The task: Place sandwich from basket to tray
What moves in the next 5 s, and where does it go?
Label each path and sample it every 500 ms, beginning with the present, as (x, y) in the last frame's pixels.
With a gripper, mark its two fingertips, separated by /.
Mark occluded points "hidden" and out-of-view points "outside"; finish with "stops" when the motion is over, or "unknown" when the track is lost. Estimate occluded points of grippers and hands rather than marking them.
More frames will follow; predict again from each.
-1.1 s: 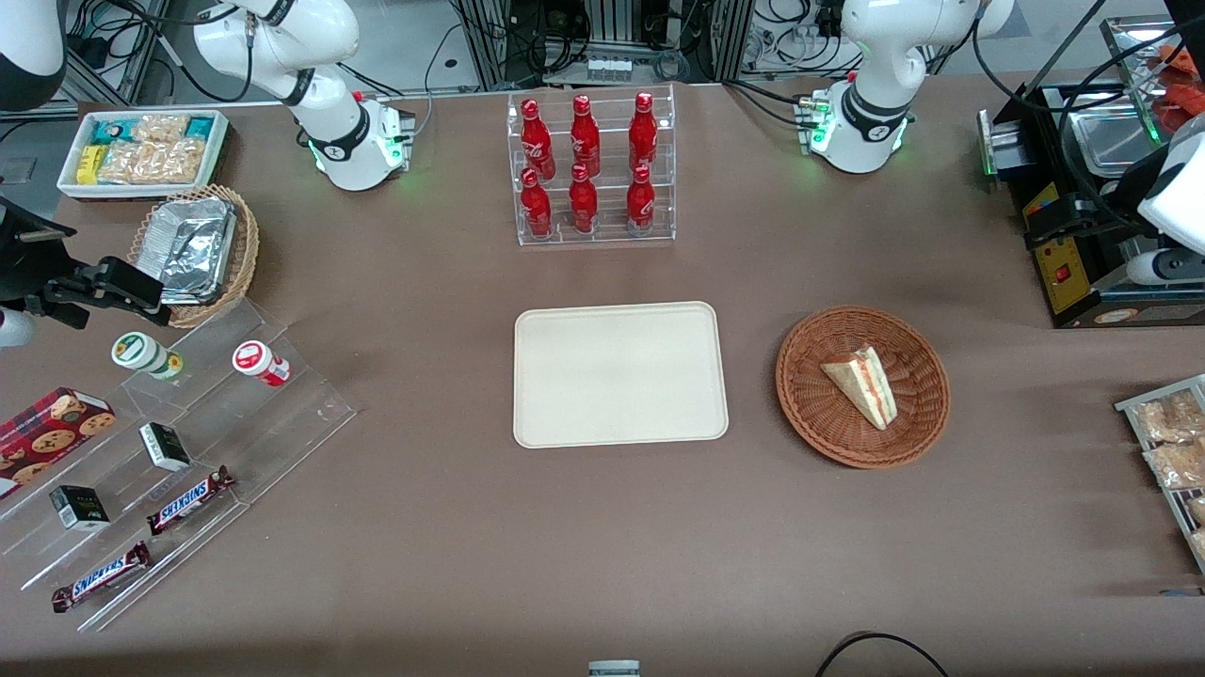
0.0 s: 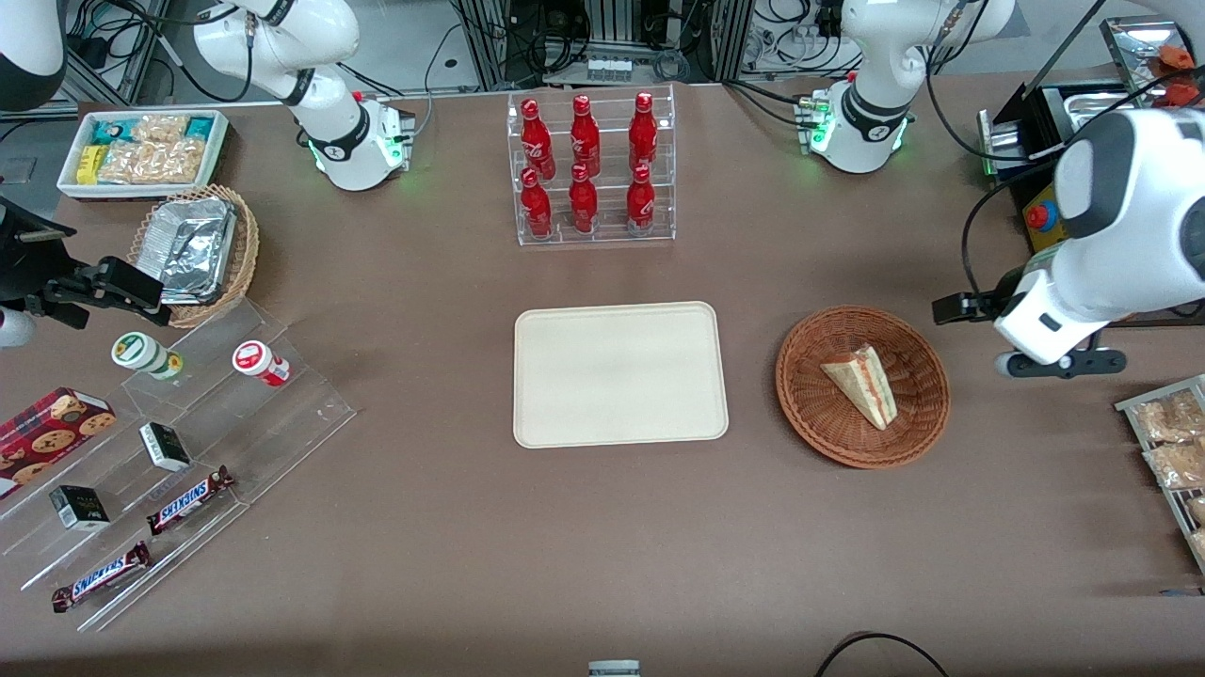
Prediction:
triangular sandwich: (862, 385) (862, 385) (862, 385) (862, 385) (862, 385) (863, 384) (867, 377) (868, 370) hidden hidden (630, 372)
gripper: (940, 318)/(1004, 314) (901, 342)/(959, 338) (873, 359)/(921, 336) (858, 377)/(894, 342) (850, 388)/(884, 353) (847, 389)/(874, 360) (867, 367)/(878, 355) (840, 360)/(847, 355) (744, 365)/(751, 362) (663, 358)/(671, 355) (625, 355)/(633, 353)

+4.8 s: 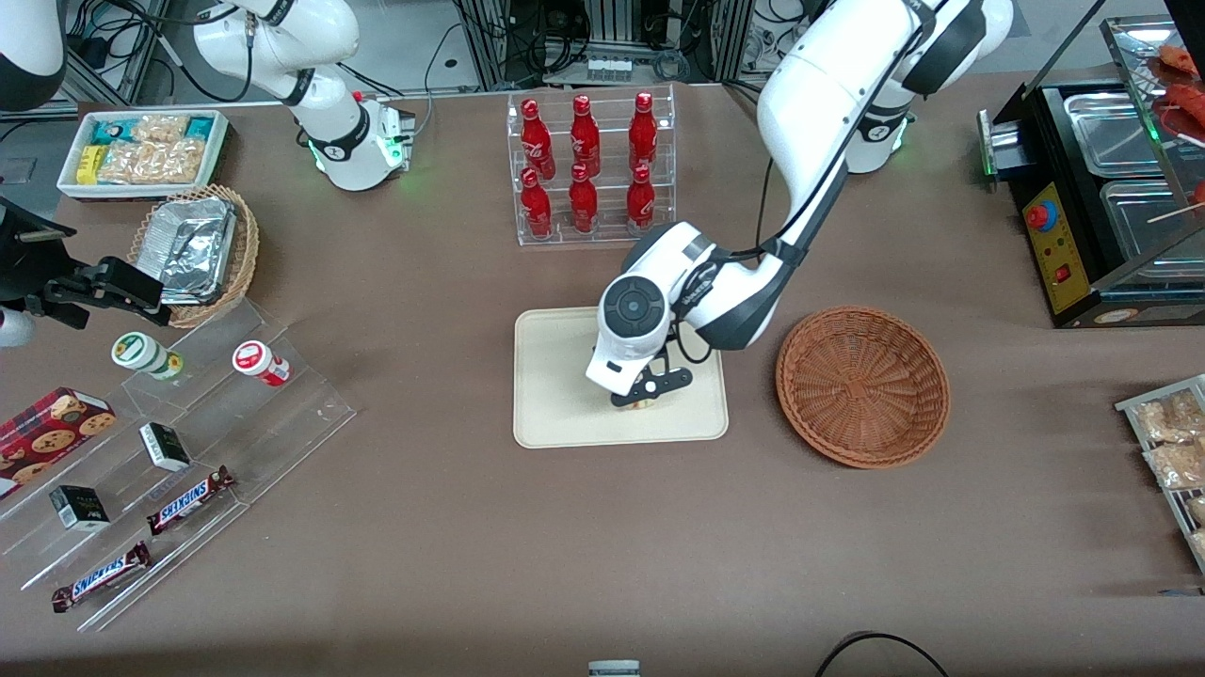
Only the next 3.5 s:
gripper: (631, 353)/(638, 351) (622, 359)/(631, 356) (600, 367)/(645, 351) (623, 351)/(678, 336) (741, 364)/(804, 354) (856, 359)/(925, 359) (929, 316)/(1002, 320) (1017, 244)/(1099, 238)

